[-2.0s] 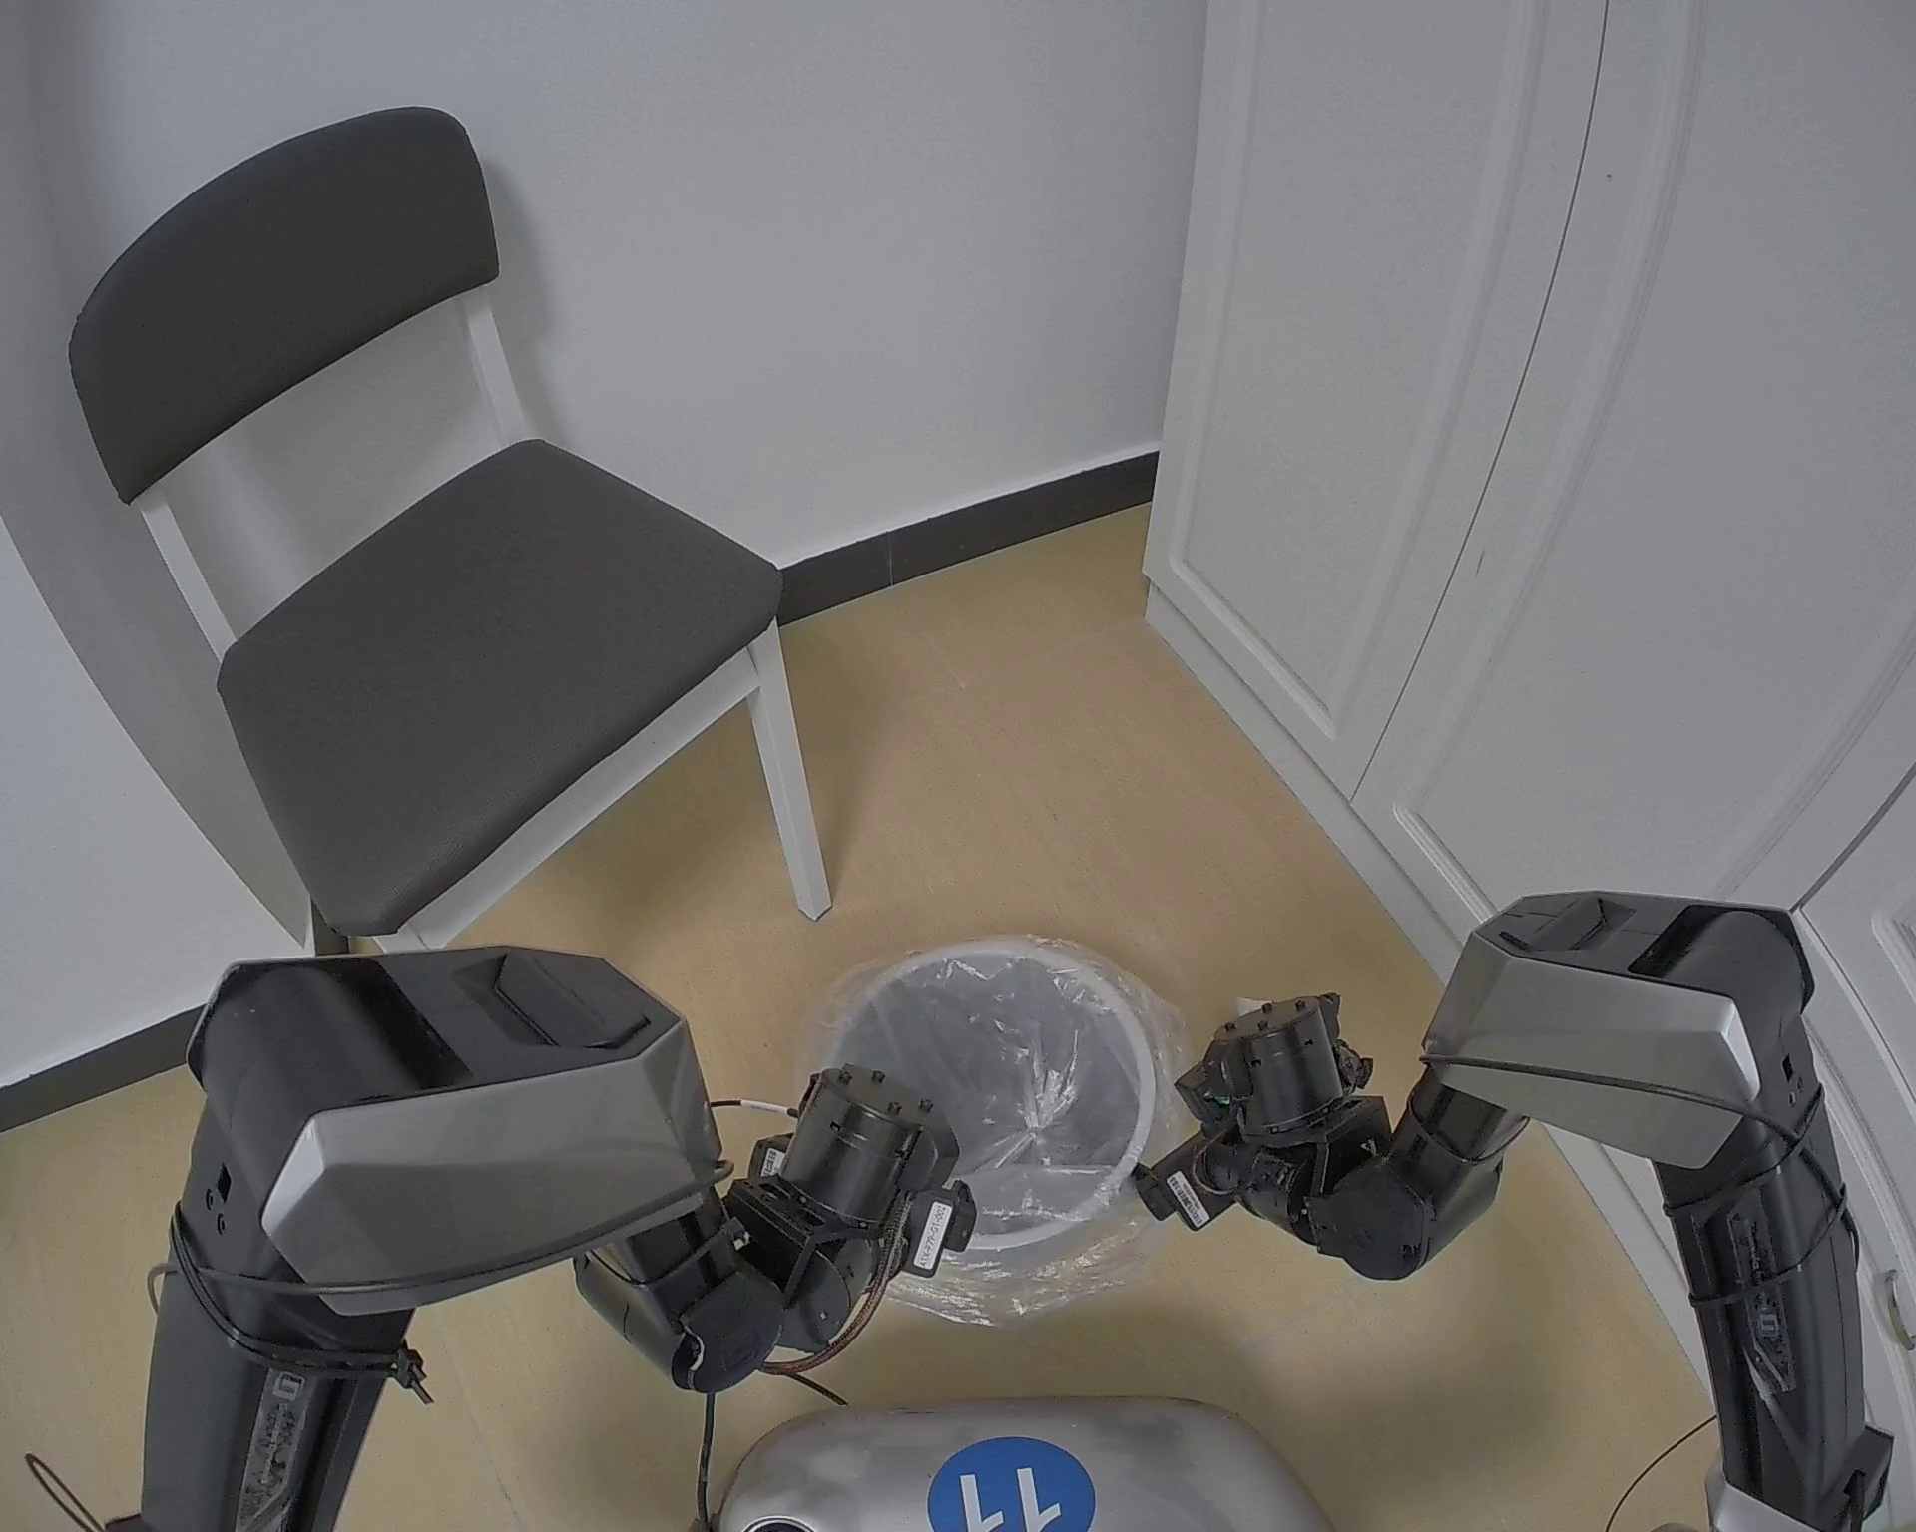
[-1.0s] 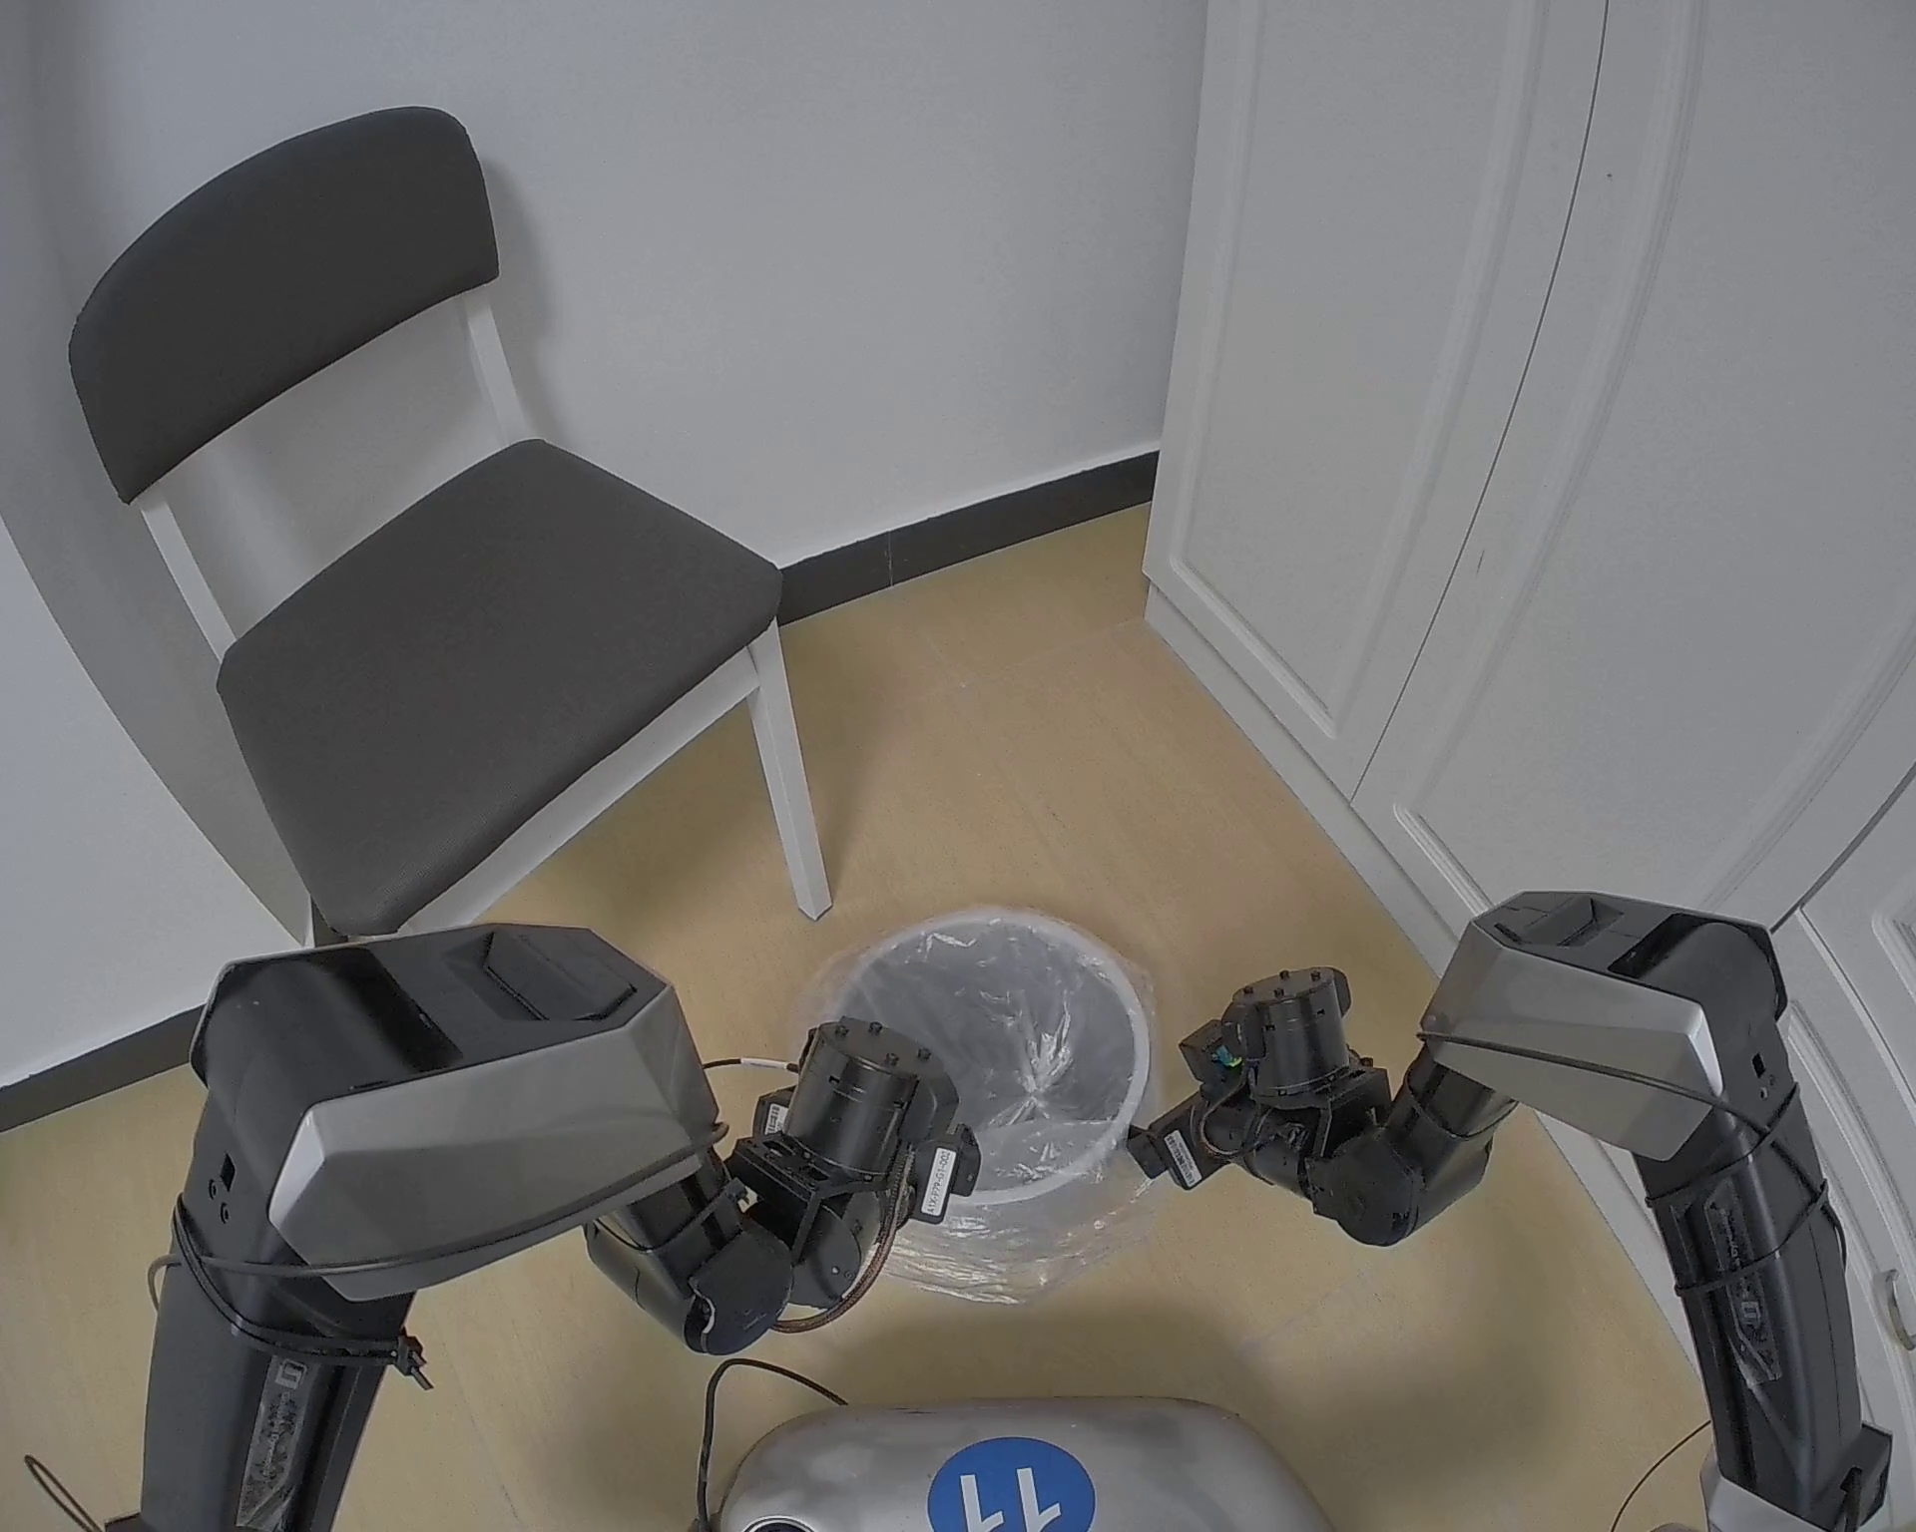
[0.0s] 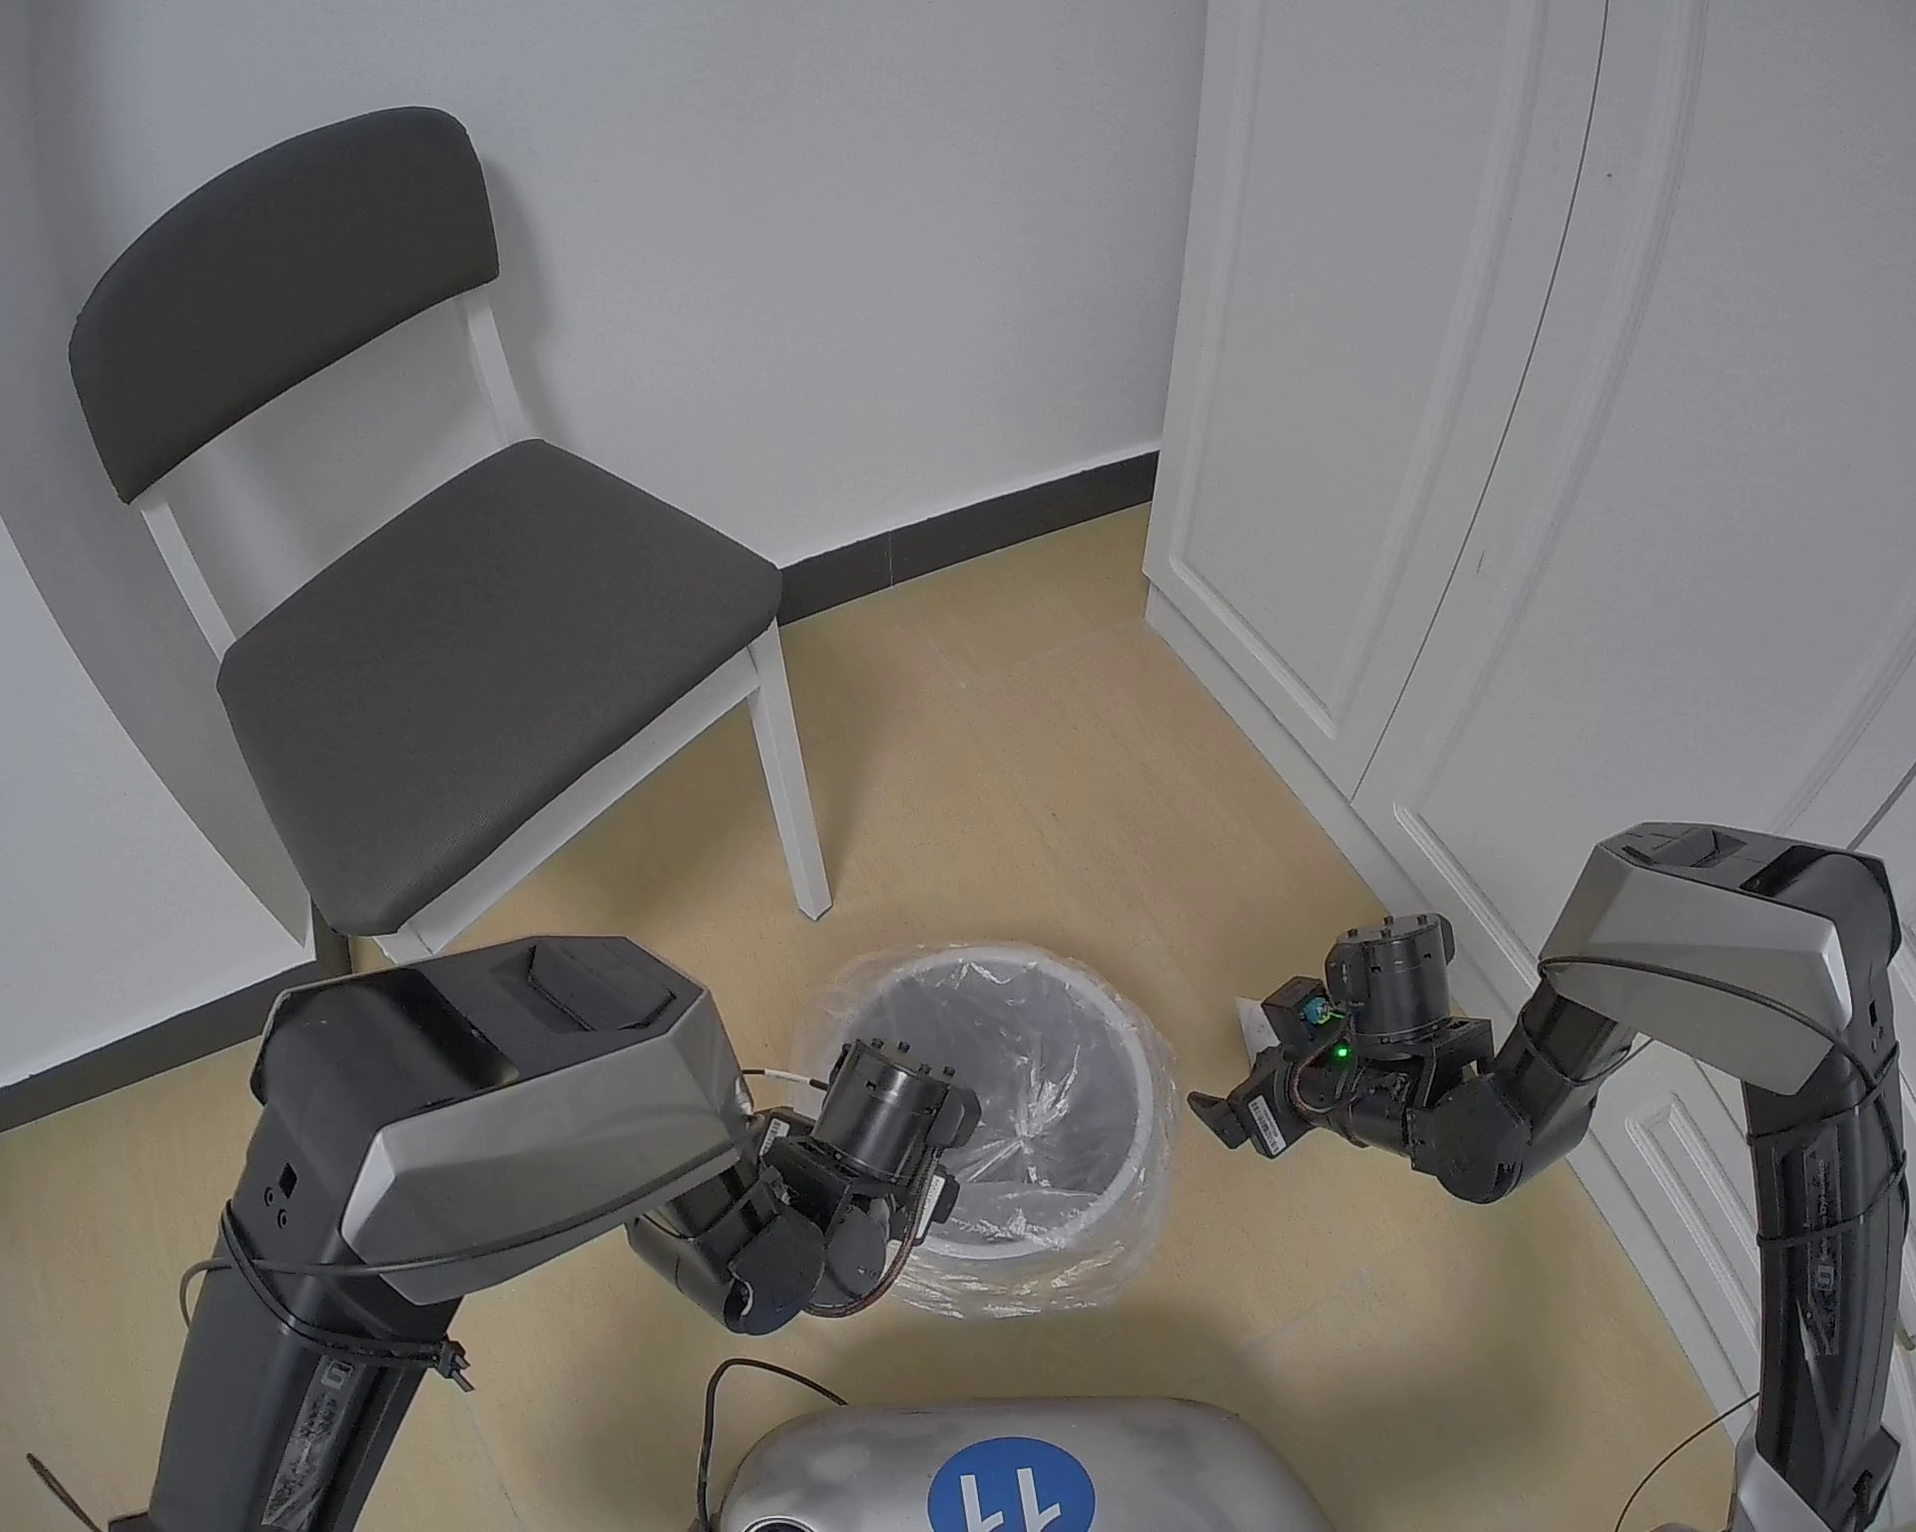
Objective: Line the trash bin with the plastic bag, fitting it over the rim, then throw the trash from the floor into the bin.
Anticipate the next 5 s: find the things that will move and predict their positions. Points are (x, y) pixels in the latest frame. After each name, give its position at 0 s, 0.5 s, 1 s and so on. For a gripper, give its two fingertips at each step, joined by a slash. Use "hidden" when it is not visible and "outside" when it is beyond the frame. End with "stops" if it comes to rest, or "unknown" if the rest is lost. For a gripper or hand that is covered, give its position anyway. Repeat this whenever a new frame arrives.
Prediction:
white round trash bin: (991, 1101) (991, 1103) (995, 1099) (1015, 1073) stops
clear plastic bag: (988, 1125) (986, 1125) (989, 1120) (1011, 1089) (1015, 1077) (1012, 1077) stops
robot's left gripper: (788, 1115)/(922, 1163) (756, 1165)/(893, 1215) (746, 1185)/(880, 1239) (750, 1125)/(879, 1174) (719, 1097)/(847, 1139) (691, 1081)/(816, 1122) (699, 1066)/(833, 1103) (716, 1047)/(858, 1084) (794, 1059)/(942, 1105) (843, 1079)/(986, 1131) (840, 1090)/(970, 1144)
robot's right gripper: (1199, 1096)/(1300, 1016) (1213, 1115)/(1310, 1035) (1213, 1126)/(1308, 1046) (1212, 1125)/(1308, 1045) (1209, 1114)/(1304, 1037) (1209, 1097)/(1306, 1026) (1176, 1040)/(1278, 986) (1148, 1024)/(1239, 977) (1149, 1037)/(1237, 998) (1197, 1034)/(1287, 994) (1257, 984)/(1350, 967)

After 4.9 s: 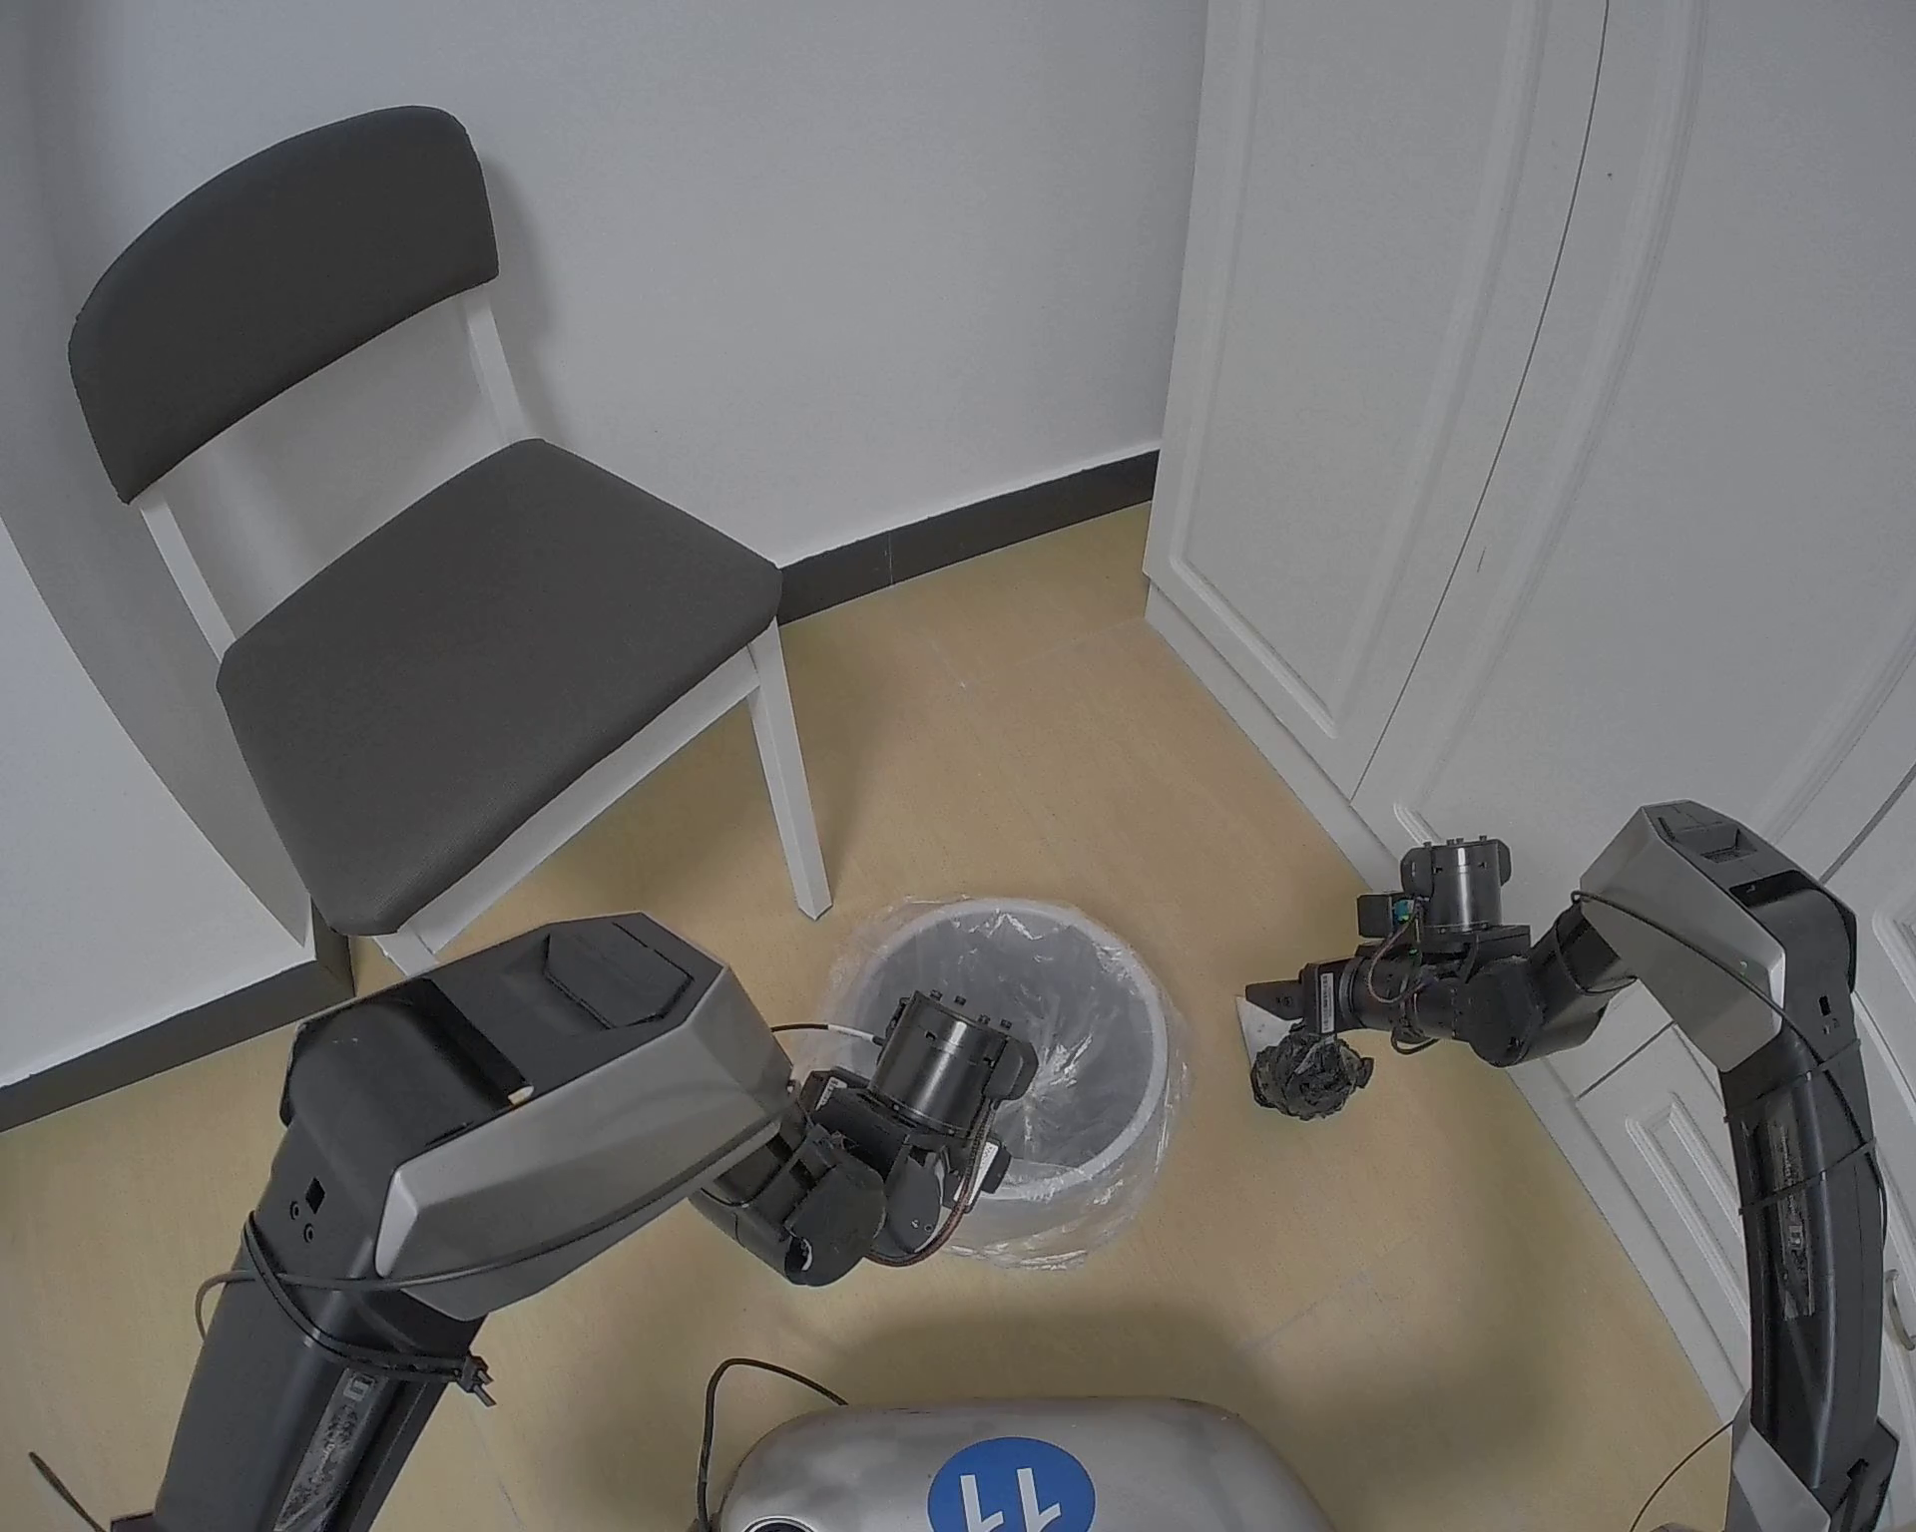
robot's left gripper: (843, 1082)/(974, 1137) (835, 1134)/(967, 1188) (839, 1129)/(974, 1182) (808, 1061)/(958, 1103) (738, 1038)/(900, 1074) (717, 1040)/(883, 1077) (651, 1061)/(823, 1097) (452, 970)/(629, 989) (343, 912)/(520, 937) (319, 908)/(493, 934) (315, 959)/(460, 929)
robot's right gripper: (1254, 992)/(1347, 974) (1239, 997)/(1333, 979) (1200, 994)/(1294, 978) (1143, 1054)/(1238, 1028) (1152, 1060)/(1248, 1031) (1225, 1059)/(1324, 1032) (1278, 1053)/(1387, 1022) (1396, 937)/(1530, 905) (1454, 947)/(1585, 920) (1400, 885)/(1522, 892) (1289, 862)/(1402, 859)

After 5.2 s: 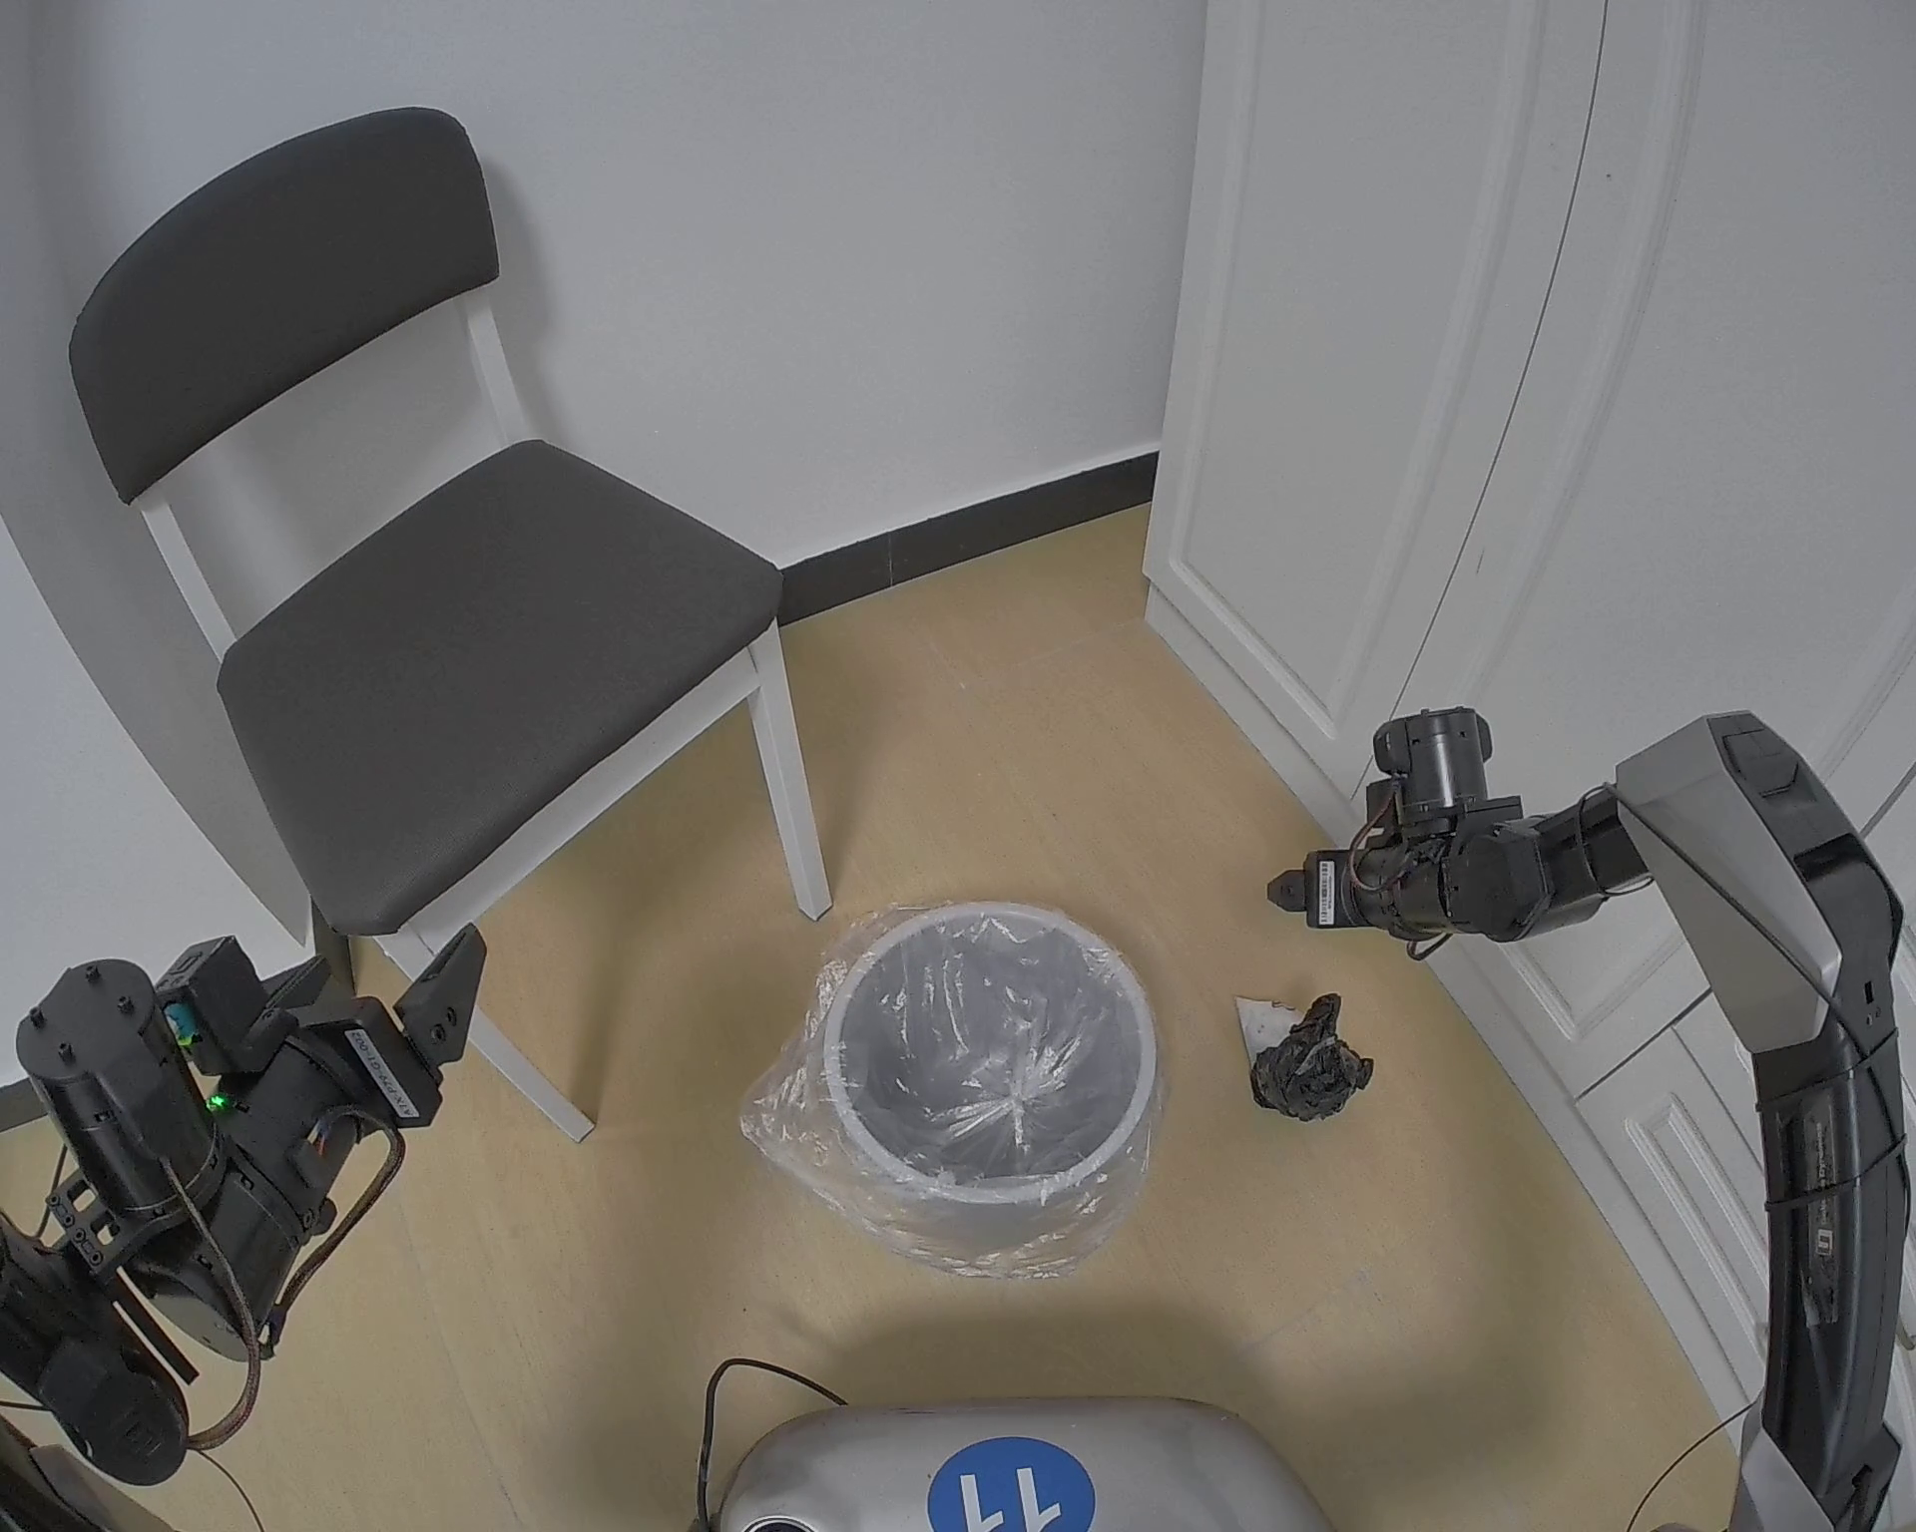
crumpled black wrapper with white label: (1305, 1062) (1305, 1062) (1305, 1062) (1304, 1062) (1303, 1062) (1300, 1063) (1299, 1036) (1314, 938) (1301, 848) (1244, 828) (1194, 883)
robot's left gripper: (324, 969)/(468, 937) (352, 975)/(497, 946) (376, 995)/(526, 974) (380, 996)/(531, 976) (373, 995)/(524, 975) (373, 994)/(524, 975) (347, 1000)/(502, 979) (350, 952)/(517, 945) (301, 910)/(479, 914) (187, 812)/(371, 825) (89, 755)/(271, 774)
robot's right gripper: (1282, 890)/(1391, 887) (1273, 950)/(1375, 955) (1249, 975)/(1346, 993) (1253, 1000)/(1349, 1016) (1258, 1014)/(1354, 1031) (1300, 1027)/(1315, 1029) (1311, 1020)/(1316, 1022) (1350, 893)/(1355, 896) (1357, 753)/(1364, 756) (1294, 718)/(1302, 720) (1220, 807)/(1230, 808)

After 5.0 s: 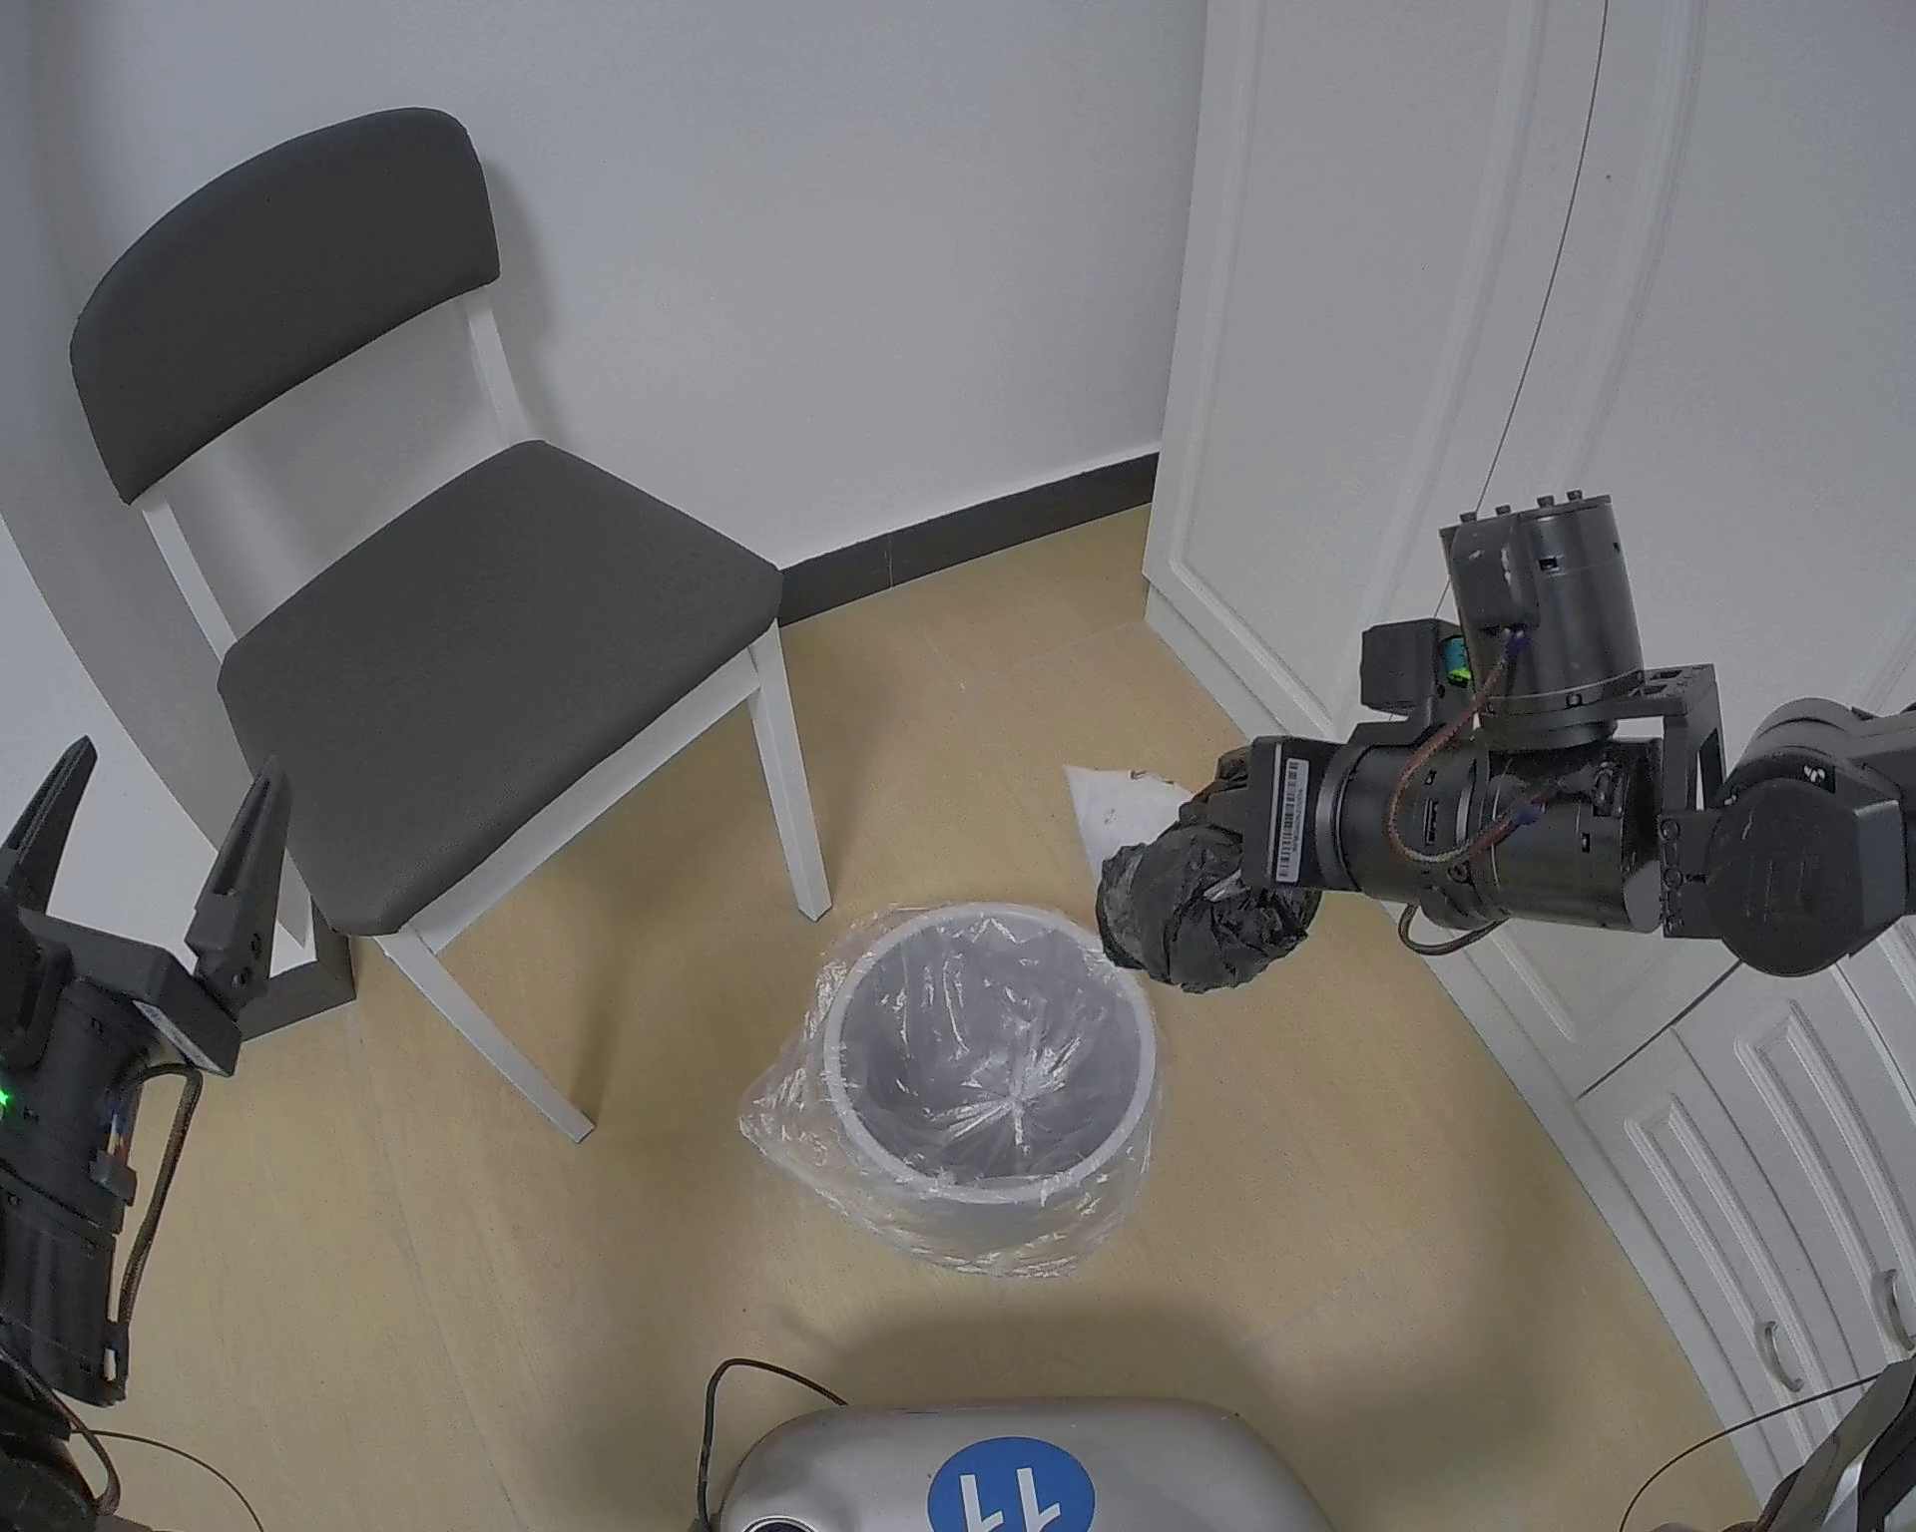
crumpled black wrapper with white label: (1194, 883) (1159, 946) (1135, 993) (1079, 1025) (1023, 1057) (985, 1088) (1015, 1110) (1051, 1086) (1032, 1087) (1012, 1092) (1004, 1087)
robot's left gripper: (89, 755)/(271, 774) (72, 807)/(257, 904) (48, 865)/(224, 1010) (36, 864)/(209, 1009) (43, 873)/(217, 1020) (48, 880)/(223, 1028) (48, 880)/(223, 1028) (50, 884)/(226, 1033) (53, 887)/(229, 1036) (54, 889)/(230, 1038) (66, 901)/(245, 1058)
robot's right gripper: (1220, 807)/(1230, 808) (1188, 874)/(1197, 874) (1159, 931)/(1168, 931) (1083, 960)/(1091, 960) (1000, 1031)/(1008, 1032) (990, 1052)/(997, 1054) (1057, 1134)/(1064, 1134) (1118, 1103)/(1126, 1103) (1053, 1045)/(1060, 1046) (1013, 1055)/(1020, 1057) (1010, 1081)/(1017, 1083)

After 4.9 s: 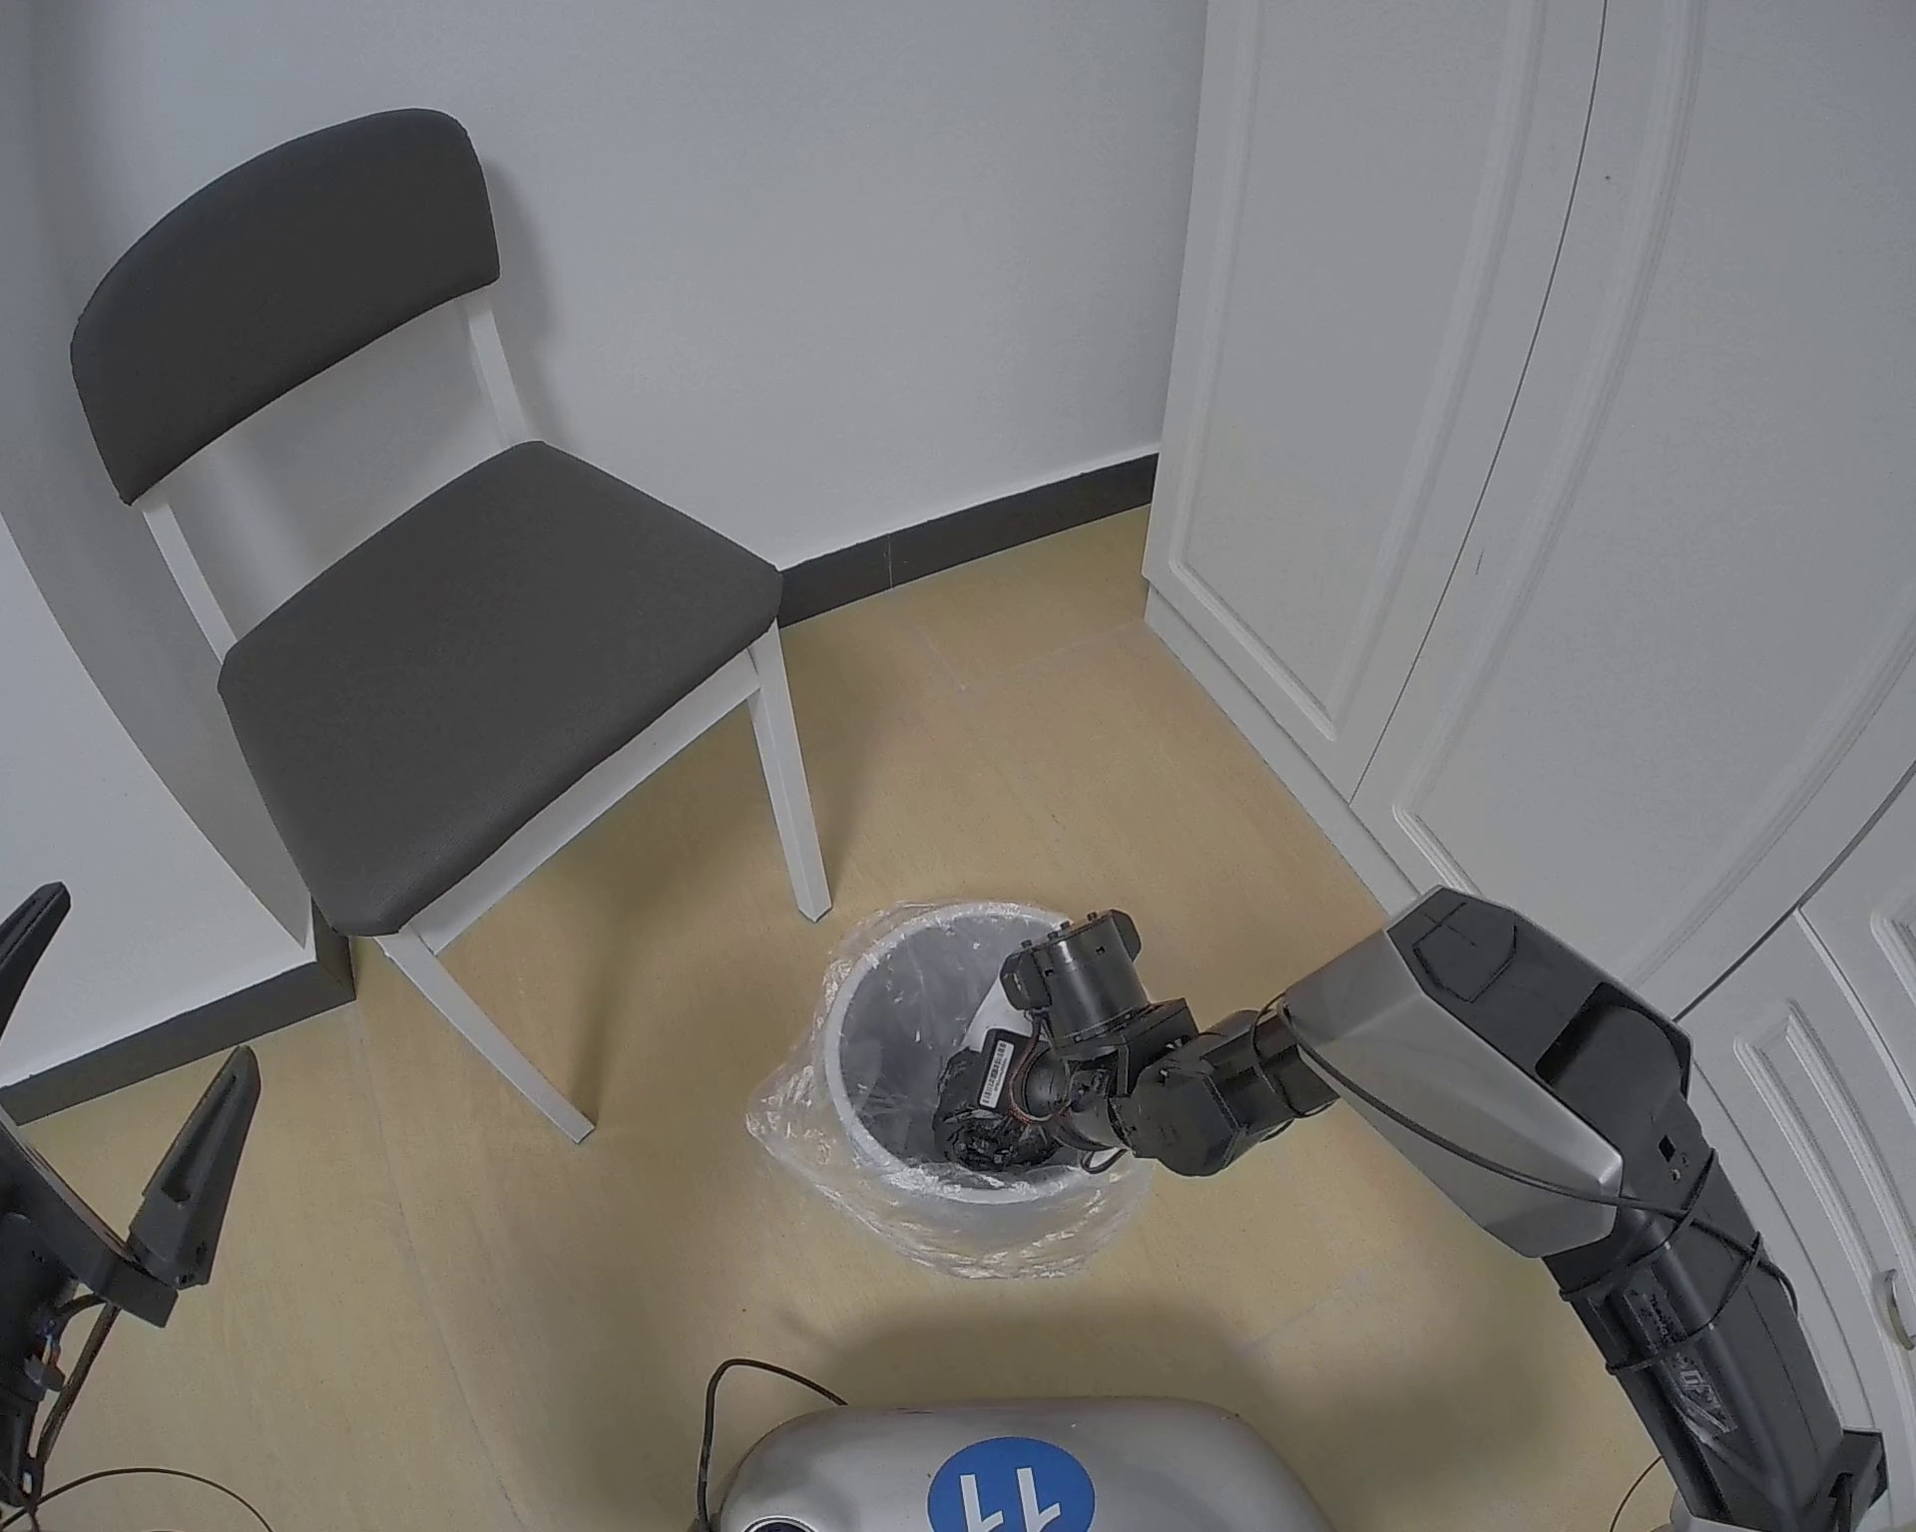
robot's right gripper: (1010, 1079)/(1017, 1081) (1015, 1053)/(1022, 1055) (994, 1018)/(1001, 1022) (983, 1072)/(990, 1076) (1033, 1034)/(1039, 1038) (1021, 1036)/(1027, 1039) (1013, 1014)/(1019, 1018) (1004, 989)/(1052, 1023) (981, 961)/(1092, 1040) (1030, 959)/(1158, 1017) (1176, 955)/(1300, 988)

